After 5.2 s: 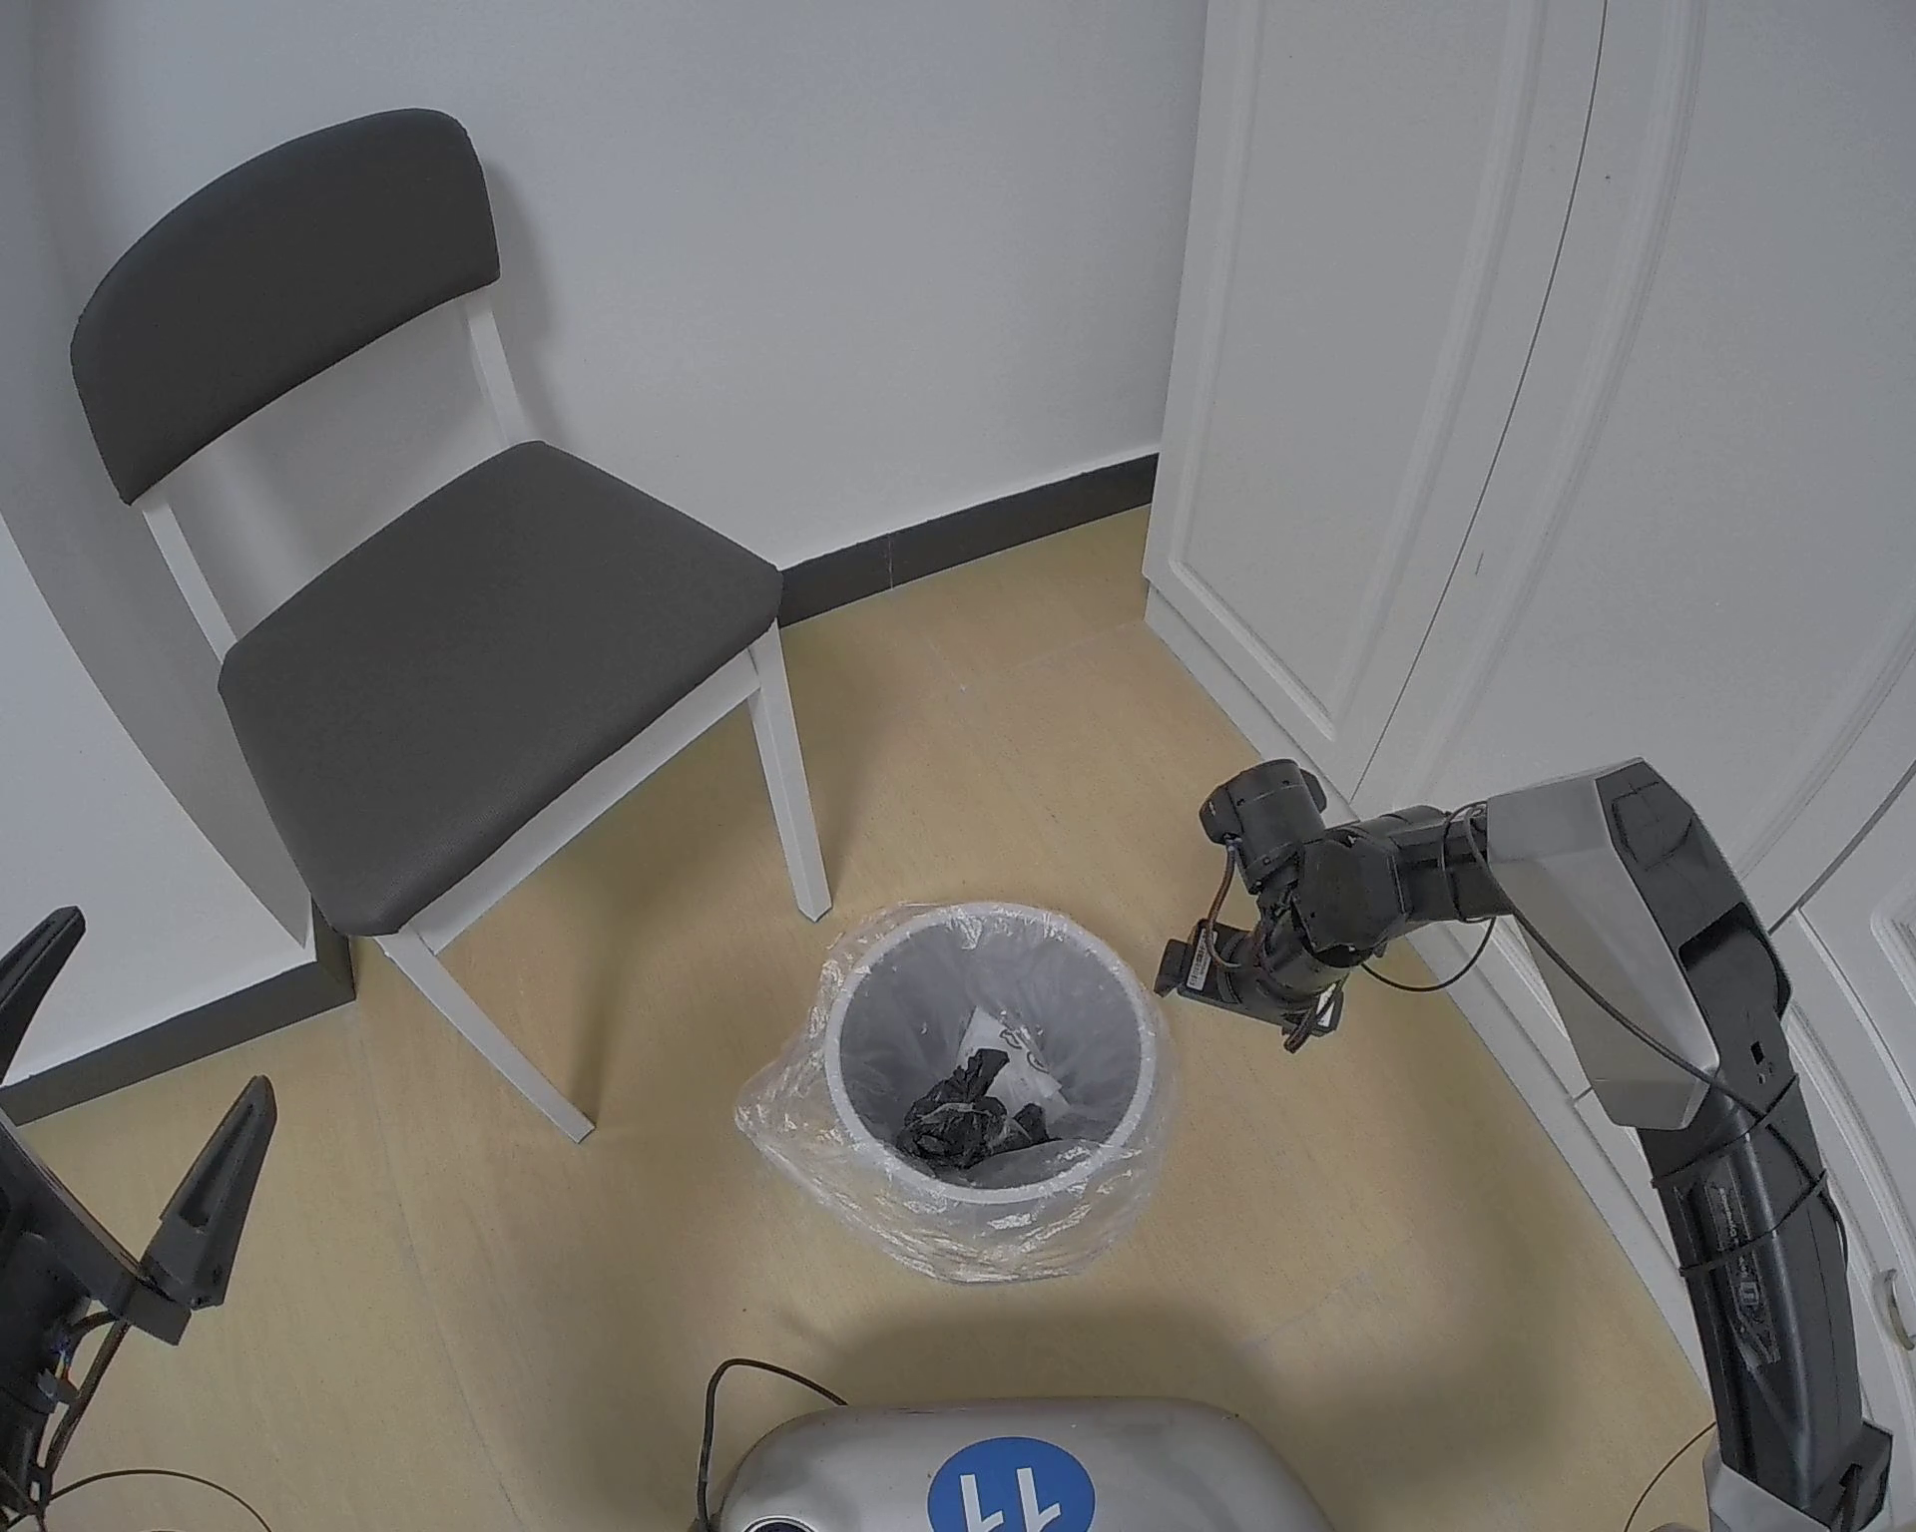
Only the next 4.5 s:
robot's left gripper: (77, 920)/(257, 1081) (87, 936)/(269, 1097) (79, 932)/(259, 1089) (79, 932)/(259, 1089) (79, 933)/(259, 1090) (77, 930)/(257, 1085) (105, 965)/(282, 1113) (103, 1002)/(271, 1121) outside/(133, 924) outside/(34, 831)
robot's right gripper: (1168, 988)/(1286, 1023) (1196, 1029)/(1302, 1070) (1175, 1056)/(1279, 1092) (1154, 1062)/(1257, 1088) (1157, 1076)/(1262, 1098) (1212, 1023)/(1318, 1051) (1235, 936)/(1351, 941) (1328, 903)/(1458, 853) (1501, 830)/(1645, 789) (1720, 724)/(1853, 737)

